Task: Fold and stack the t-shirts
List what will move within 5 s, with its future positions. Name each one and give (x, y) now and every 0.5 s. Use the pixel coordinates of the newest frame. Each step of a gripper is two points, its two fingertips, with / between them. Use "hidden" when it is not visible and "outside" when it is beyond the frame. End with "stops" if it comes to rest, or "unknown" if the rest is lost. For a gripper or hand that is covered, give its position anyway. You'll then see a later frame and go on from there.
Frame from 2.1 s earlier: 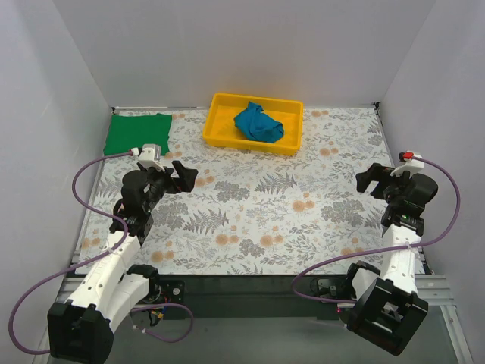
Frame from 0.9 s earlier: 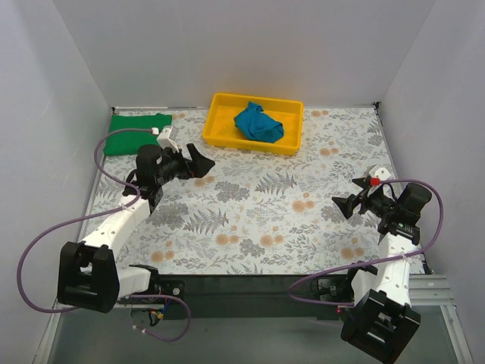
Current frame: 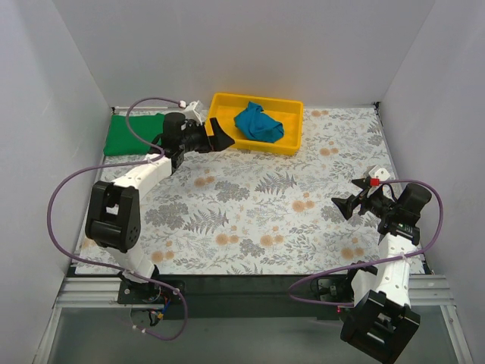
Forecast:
teal t-shirt: (258, 124) (258, 124) (258, 124) (256, 115) (253, 105) (239, 113) (230, 152) (229, 181) (228, 199) stops
robot's left gripper: (217, 142)/(235, 141) (234, 133)/(251, 130) (238, 128)/(254, 124) (248, 124)/(250, 124) (252, 91)/(254, 91) (232, 54)/(234, 55) (226, 125)/(228, 126) (234, 158)/(236, 158) (202, 170)/(222, 177) (179, 184)/(205, 188) (173, 182)/(200, 184)
robot's right gripper: (332, 197)/(352, 180) (332, 197)/(351, 180) (331, 197)/(350, 179) (330, 197)/(348, 180) (330, 197)/(348, 179) (330, 197)/(349, 179) (330, 197)/(349, 179) (330, 197)/(349, 179) (331, 197)/(349, 179) (315, 195)/(327, 171) (272, 161)/(277, 137)

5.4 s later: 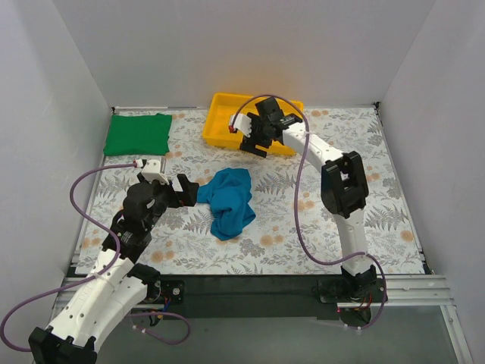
yellow plastic bin: (253, 124) (281, 131) (309, 139) (334, 145) (348, 142) (362, 139) (366, 138) stops
robot's left gripper: (171, 181)/(198, 183) (172, 182)/(199, 183) (172, 182)/(199, 183) (173, 181)/(200, 184) (173, 181)/(200, 184) (173, 181)/(200, 184) (177, 182)/(203, 185) (181, 183)/(207, 187) (189, 187)/(212, 191) (193, 190)/(216, 195) (195, 192)/(217, 196)
robot's right gripper: (255, 153)/(259, 132) (263, 155)/(265, 146) (270, 159)/(271, 157) (314, 164)/(317, 163) (338, 154)/(341, 153) (332, 149)/(347, 144) (316, 150)/(338, 137) (308, 187)/(323, 165) (318, 202)/(332, 181) stops

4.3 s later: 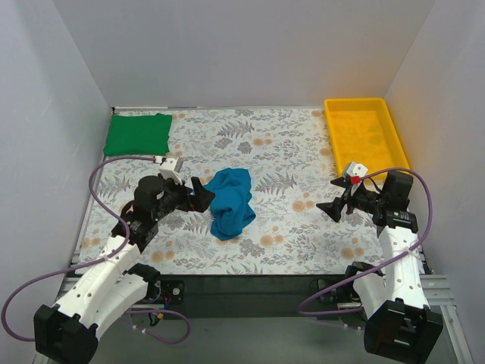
robot's left gripper: (192, 189)/(215, 194) (194, 191)/(217, 195) (198, 194)/(219, 198) (200, 196)/(220, 199) (203, 198)/(222, 199) (203, 196)/(223, 197) (203, 196)/(223, 197) (204, 196)/(223, 196) (212, 194)/(229, 193) (221, 179)/(239, 184) (234, 195)/(239, 199)

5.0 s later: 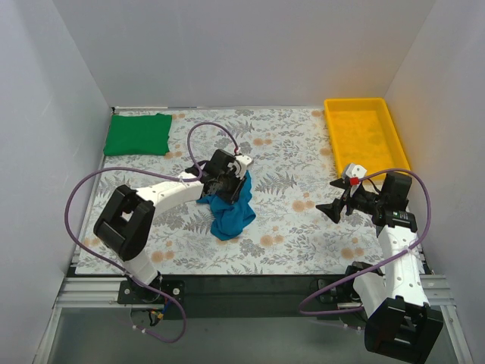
teal t-shirt: (228, 202) (229, 204) (231, 199) (233, 190) (233, 181) (243, 170) (285, 161) (327, 174) (315, 172) (311, 175) (293, 145)
robot's left gripper: (234, 196)/(238, 199) (238, 181)/(240, 182) (234, 171)/(236, 172) (233, 157)/(235, 158) (231, 146)/(234, 146) (232, 146)/(234, 148) (257, 130)/(259, 132) (233, 164)/(248, 175) (250, 168)/(264, 185) (272, 153)/(283, 168) (267, 114)/(269, 115)
robot's right gripper: (316, 204)/(329, 183) (316, 205)/(329, 183) (290, 224)/(292, 199) (261, 217)/(259, 194) (250, 210)/(246, 191) (276, 147)/(276, 147) (318, 100)/(318, 100) (326, 99)/(326, 99) (319, 111)/(319, 111) (320, 121)/(320, 121) (333, 107)/(333, 107)

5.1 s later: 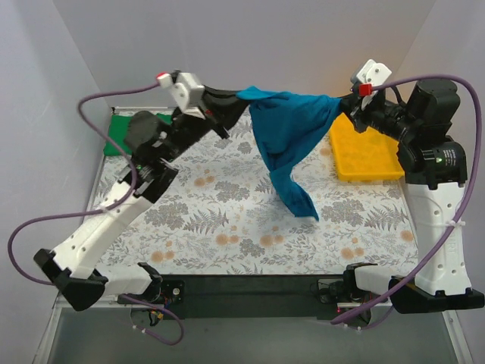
teal t-shirt: (289, 139) (257, 148) (255, 168) (248, 169) (236, 152) (236, 152) (253, 193) stops
robot's left gripper: (253, 90)/(255, 92) (235, 76)/(237, 78) (221, 98)/(223, 100) (219, 100)/(221, 102) (206, 72)/(209, 75) (236, 61)/(239, 62) (254, 145)/(255, 145) (235, 108)/(255, 111) (208, 194)/(227, 196) (218, 206)/(236, 208) (228, 206)/(242, 210)
robot's right gripper: (335, 99)/(335, 99) (327, 100)/(327, 100) (313, 122)/(313, 122) (299, 152)/(299, 152) (283, 139)/(283, 139) (300, 134)/(300, 134) (318, 185)/(318, 184) (317, 200)/(329, 179) (270, 197)/(272, 181) (266, 192)/(271, 179) (268, 192)/(272, 185)

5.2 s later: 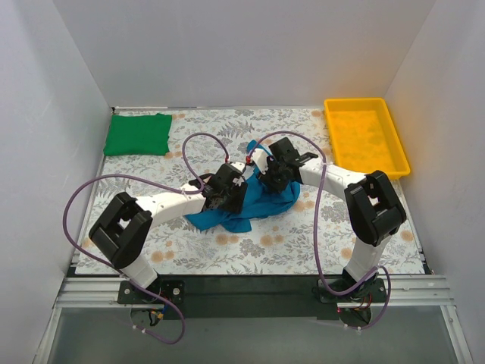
teal t-shirt: (250, 194) (250, 194) (250, 194) (249, 194) (246, 189) (250, 185) (257, 186) (257, 187) (257, 187) (257, 184) (258, 180)
robot's left gripper: (229, 205)/(241, 208) (229, 203)/(240, 206) (233, 204)/(239, 205) (236, 202)/(238, 203) (216, 162)/(217, 162) (201, 141)/(203, 141) (198, 140)/(215, 138) (213, 229)/(230, 228) (221, 228)/(235, 227) (231, 223)/(233, 223) (211, 134)/(213, 134)
robot's right gripper: (270, 190)/(273, 185) (271, 189)/(273, 184) (272, 188)/(274, 184) (274, 186)/(274, 186) (307, 177)/(307, 177) (331, 201)/(331, 201) (324, 211)/(337, 195) (307, 211)/(314, 199) (305, 211)/(312, 201) (309, 203)/(309, 203) (316, 116)/(316, 116)

